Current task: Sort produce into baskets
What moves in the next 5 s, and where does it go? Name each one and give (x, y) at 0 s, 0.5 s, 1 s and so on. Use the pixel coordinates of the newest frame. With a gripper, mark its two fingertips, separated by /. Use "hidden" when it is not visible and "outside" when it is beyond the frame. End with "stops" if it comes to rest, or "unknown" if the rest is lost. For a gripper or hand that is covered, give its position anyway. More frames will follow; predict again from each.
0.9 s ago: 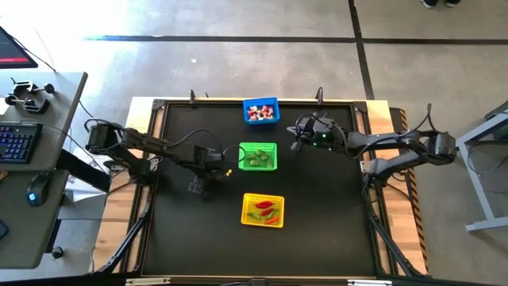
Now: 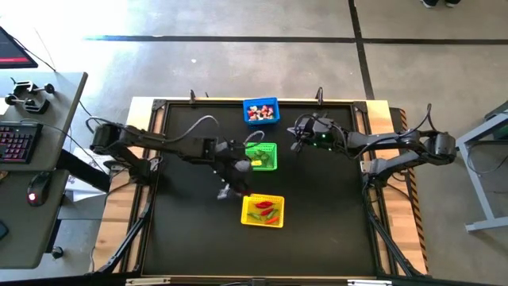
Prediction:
red chili pepper: (242, 192) (254, 210) (257, 207) stops
left gripper: (247, 196)/(250, 193) (255, 212)/(259, 209) (255, 207)/(261, 202) (254, 202)/(265, 196) (252, 186)/(258, 181) (238, 160)/(242, 150) (224, 140)/(225, 131) (212, 134)/(212, 126) (207, 131)/(206, 123) (206, 130)/(205, 126) (206, 130)/(205, 128)
right gripper: (287, 130)/(287, 129) (287, 131)/(288, 129) (296, 132)/(297, 130) (315, 131)/(317, 129) (321, 129)/(322, 127) (304, 125)/(305, 123) (274, 116)/(274, 113) (259, 117)/(260, 113) (257, 120)/(258, 117) (256, 113)/(257, 110) (285, 133)/(286, 131)

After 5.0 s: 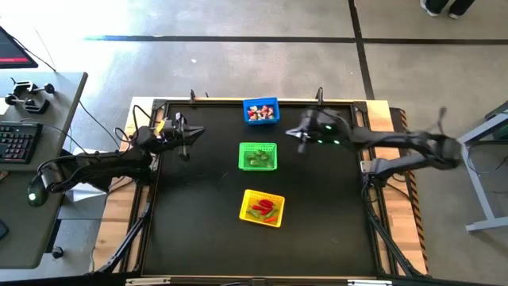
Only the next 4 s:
left gripper: (206, 130)/(205, 128) (202, 130)/(202, 128) (199, 129)/(198, 127) (193, 126)/(192, 124) stops
right gripper: (285, 133)/(286, 131) (303, 137)/(304, 135) (319, 140)/(320, 138) (323, 135)/(323, 133) stops

